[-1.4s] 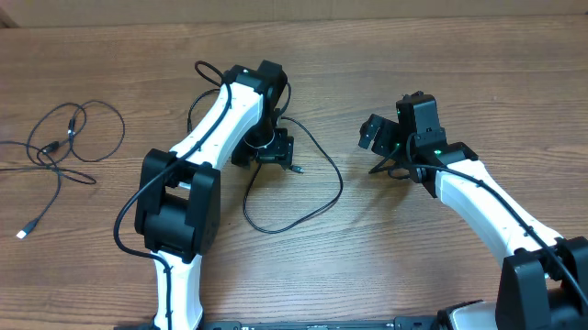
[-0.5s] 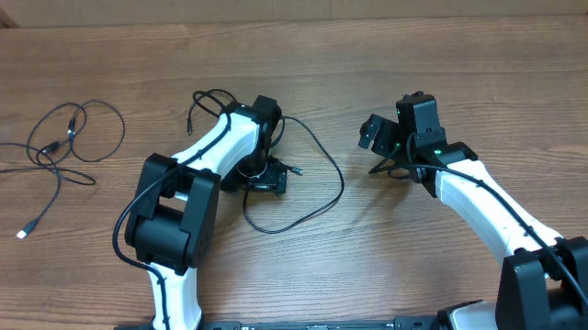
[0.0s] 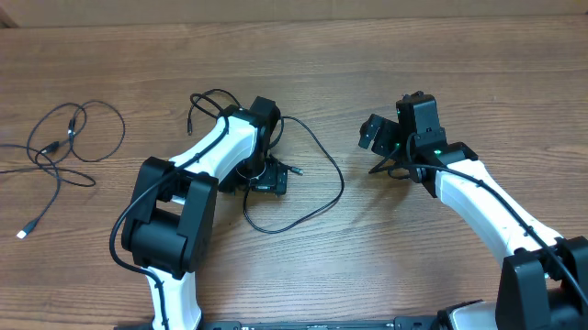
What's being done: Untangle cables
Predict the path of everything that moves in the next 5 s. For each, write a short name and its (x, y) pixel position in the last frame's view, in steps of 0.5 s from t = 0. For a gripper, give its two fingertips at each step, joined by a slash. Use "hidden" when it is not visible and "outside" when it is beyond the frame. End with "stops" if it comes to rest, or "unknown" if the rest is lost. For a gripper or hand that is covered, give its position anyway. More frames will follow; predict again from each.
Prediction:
black cable: (274, 161) (274, 161) (274, 161) (275, 161) (276, 161) (276, 165) (271, 148) (263, 120) (271, 131) (282, 152) (292, 175)
robot's left gripper: (236, 193)/(277, 194) (237, 183)/(276, 185) (245, 184)/(266, 186) (247, 188)/(261, 189) (251, 190)/(256, 191) (254, 192)/(254, 192) (257, 138)/(257, 138) (248, 67)/(249, 67) (278, 93)/(278, 94) (281, 117)/(281, 117) (290, 137)/(290, 137)

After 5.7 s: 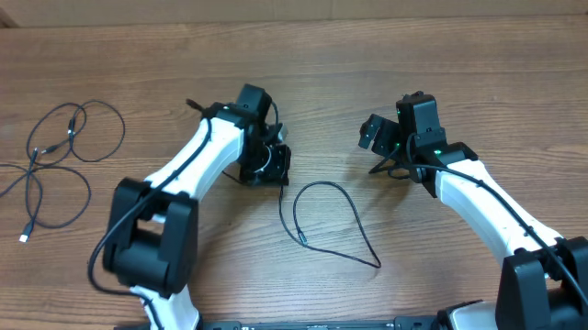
black cable: (309, 208) (303, 207) (299, 205) (303, 205) (304, 205) (292, 191) (252, 130) (237, 117) (259, 141) (281, 164) (282, 168)
robot's left gripper: (288, 182)/(288, 182) (280, 199)/(301, 198) (283, 208)/(309, 213) (286, 209)/(306, 214) (293, 213)/(294, 213) (279, 189)/(280, 189) (222, 110)/(223, 110) (244, 102)/(244, 102) (283, 152)/(283, 152) (267, 168)/(282, 178) (250, 126)/(282, 142)

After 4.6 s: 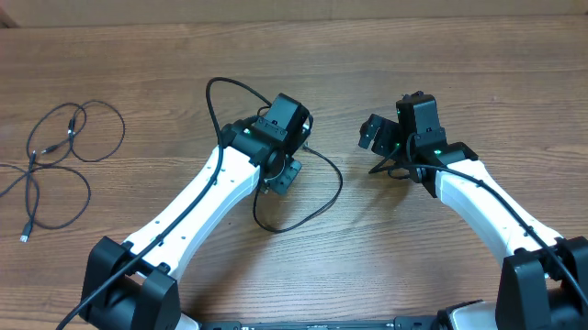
robot's left gripper: (265, 165)/(283, 176) (254, 125)/(281, 137) (254, 116)/(274, 122) (237, 120)/(254, 127) (234, 128)/(249, 134) (245, 133)/(250, 134) (249, 126)/(249, 127) (260, 119)/(261, 119) (259, 117)/(270, 122) (257, 123)/(272, 130) (259, 133)/(271, 139)

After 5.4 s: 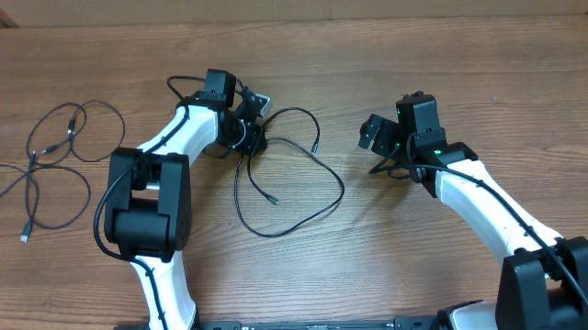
black cable: (284, 172) (284, 172) (283, 171) (287, 170) (291, 168) (294, 165) (294, 161) (295, 161) (298, 159) (293, 163) (284, 176)
robot's left gripper: (261, 145)/(266, 147) (240, 168)/(254, 166) (236, 136)/(261, 140) (267, 141)/(279, 150) (276, 147)/(277, 148) (263, 157)/(263, 157) (250, 167)/(273, 160) (257, 155)/(272, 154) (262, 148)/(270, 150) (265, 154)/(265, 154) (264, 157)/(265, 157)

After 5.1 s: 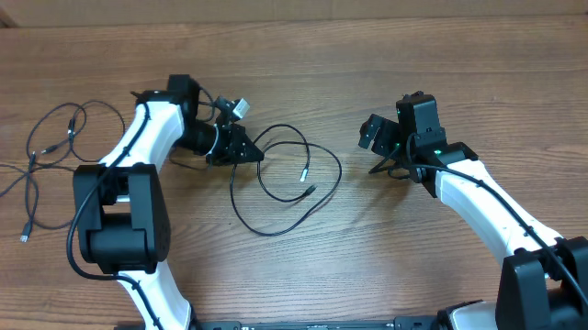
black cable: (282, 179) (285, 176) (288, 175) (287, 182) (293, 195) (301, 197) (294, 185) (262, 154) (221, 126) (145, 105) (81, 112)
robot's left gripper: (264, 157)/(264, 157) (268, 156)/(268, 156) (272, 151)/(272, 151) (272, 158)/(272, 157) (281, 172)/(281, 172) (297, 182)/(297, 182) (297, 179)/(297, 179) (277, 159)/(277, 159) (179, 96)/(179, 96) (104, 62)/(104, 62) (58, 86)/(58, 86)

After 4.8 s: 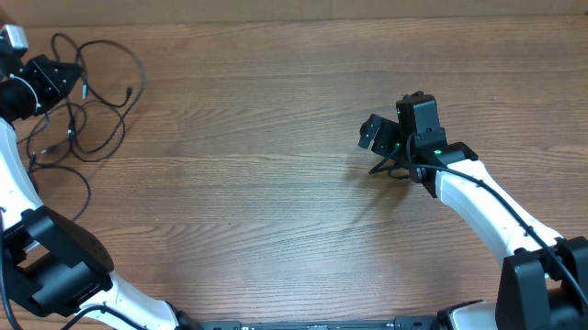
black cable: (99, 92) (53, 142) (51, 147) (48, 152) (45, 156) (41, 158) stops
robot's left gripper: (79, 70)/(79, 70) (36, 104)/(36, 104) (13, 143)/(48, 111) outside/(31, 149) (31, 163)/(60, 126) (119, 135)/(153, 110) (179, 149)/(218, 137) (187, 176)/(227, 169) (183, 174)/(223, 168) stops

